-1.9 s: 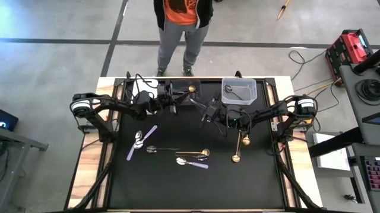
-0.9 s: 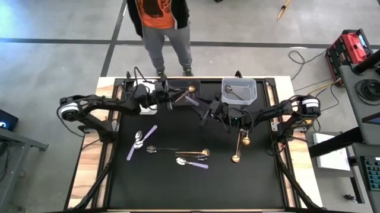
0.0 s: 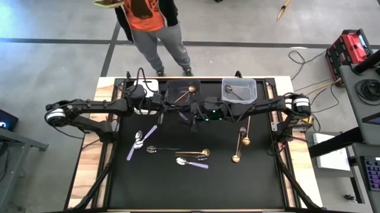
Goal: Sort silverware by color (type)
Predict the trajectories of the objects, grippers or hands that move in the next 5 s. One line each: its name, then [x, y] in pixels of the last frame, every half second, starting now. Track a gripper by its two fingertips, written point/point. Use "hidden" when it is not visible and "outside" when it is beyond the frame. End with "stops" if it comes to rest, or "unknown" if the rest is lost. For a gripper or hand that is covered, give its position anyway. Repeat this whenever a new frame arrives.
purple-handled silver spoon: [180, 114] [180, 112] hidden hidden hidden hidden hidden hidden [147, 92] [146, 95] [145, 97]
left gripper: [181, 107]/[181, 109] [181, 107]/[181, 109] [181, 101]/[180, 110] [180, 94]/[179, 111] [179, 95]/[178, 111] [186, 100]/[186, 107] [190, 103]/[189, 105] [175, 97]/[174, 99] [150, 87]/[149, 88] [149, 90]/[147, 91] [147, 93]/[145, 92]
right gripper: [178, 121]/[177, 106] [176, 113]/[176, 111] [176, 111]/[176, 109] [176, 108]/[176, 106] [182, 106]/[182, 104] [181, 107]/[181, 104] [179, 108]/[180, 103] [180, 109]/[182, 99] [182, 105]/[187, 98] stops

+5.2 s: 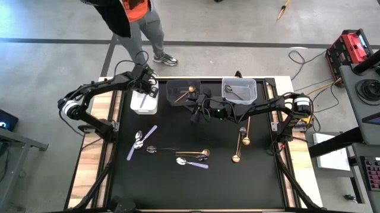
left gripper: [146, 93]/[144, 93] [145, 93]/[143, 93] [147, 94]/[141, 92] [149, 95]/[139, 92] [153, 96]/[144, 96] [158, 97]/[150, 102] [163, 98]/[156, 108] [171, 107]/[167, 114] [176, 113]/[173, 119] [174, 114]/[172, 120] [171, 115]/[169, 121]
right gripper: [183, 106]/[187, 98] [183, 106]/[187, 98] [183, 106]/[187, 98] [183, 106]/[188, 98] [187, 109]/[190, 101] [191, 114]/[192, 105] [195, 118]/[195, 109] [200, 130]/[198, 121] [202, 139]/[199, 131] [198, 144]/[197, 136] [192, 149]/[191, 140]

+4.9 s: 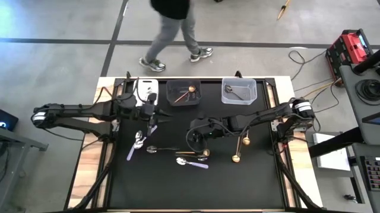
black spoon: [162, 149] [162, 149] [162, 149] [162, 149] [162, 149] [163, 149] [166, 143] [171, 135] [178, 124] [195, 102] [212, 90]
left gripper: [172, 115]/[170, 121] [166, 113]/[165, 119] [162, 110]/[161, 117] [159, 110]/[159, 116] [148, 107]/[148, 113] [136, 105]/[136, 111] [134, 104]/[134, 110] [135, 104]/[135, 110] [135, 104]/[135, 110] stops
right gripper: [195, 149]/[194, 140] [178, 150]/[178, 141] [168, 152]/[168, 144] [167, 153]/[166, 145] [167, 152]/[167, 146] [167, 151]/[167, 148] [170, 144]/[170, 142] [174, 136]/[174, 134] [181, 126]/[181, 123] [198, 103]/[198, 101] [214, 92]/[214, 90]

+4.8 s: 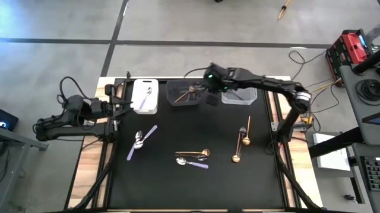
black spoon: [208, 90] [218, 91] [228, 92] [239, 92] [238, 93] [237, 93] [236, 93] [236, 94] stops
left gripper: [133, 102]/[134, 108] [138, 100]/[139, 106] [142, 98]/[143, 104] [147, 95]/[148, 101] stops
right gripper: [210, 92]/[210, 89] [219, 92]/[220, 90] [229, 93]/[230, 91] [239, 93]/[240, 92] [239, 94]/[240, 92] [238, 94]/[239, 92] [237, 95]/[238, 93] [237, 95]/[238, 93] [237, 95]/[238, 93] [236, 96]/[238, 93] [234, 98]/[238, 91]

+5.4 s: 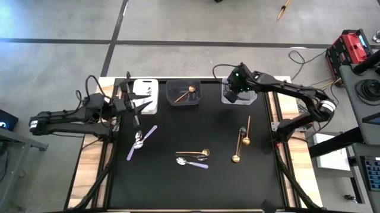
gold spoon: [248, 131] [248, 131] [248, 131] [248, 131] [248, 131] [248, 131] [248, 131] [248, 131] [249, 131] [250, 129] [241, 123]
left gripper: [151, 95]/[153, 101] [157, 96]/[158, 102] [158, 97]/[159, 102] [159, 97]/[160, 103] [159, 97]/[160, 103] [159, 96]/[160, 102] [159, 96]/[160, 102] [159, 96]/[160, 102] [159, 96]/[160, 102] [159, 96]/[160, 102] [160, 99]/[161, 106]
right gripper: [232, 96]/[236, 89] [225, 106]/[229, 99] [223, 120]/[227, 113] [230, 126]/[236, 121] [240, 127]/[249, 125] [243, 127]/[252, 126] [243, 124]/[252, 124] [245, 126]/[252, 126] [247, 126]/[250, 126] [247, 124]/[249, 123] [237, 118]/[239, 118]

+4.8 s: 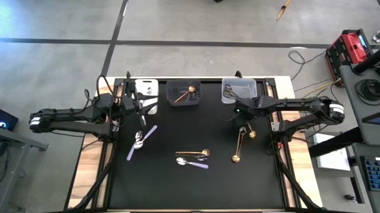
gold spoon: [249, 125] [228, 120] [208, 115] [195, 122] [192, 130] [189, 133] [188, 131] [180, 120] [172, 109] [168, 104] [168, 103]
left gripper: [159, 96]/[160, 102] [162, 104]/[162, 110] [165, 112]/[164, 118] [172, 119]/[169, 126] [182, 119]/[179, 124] [193, 128]/[189, 135] [188, 131]/[186, 133] [182, 119]/[181, 121] [176, 108]/[176, 110] [173, 103]/[173, 105] [173, 103]/[173, 105]
right gripper: [245, 121]/[248, 120] [224, 115]/[226, 114] [204, 109]/[204, 108] [196, 119]/[195, 117] [194, 128]/[193, 127] [189, 130]/[189, 128] [189, 131]/[188, 127] [189, 123]/[188, 117] [188, 116]/[189, 107] [181, 113]/[182, 103] [172, 112]/[173, 103]

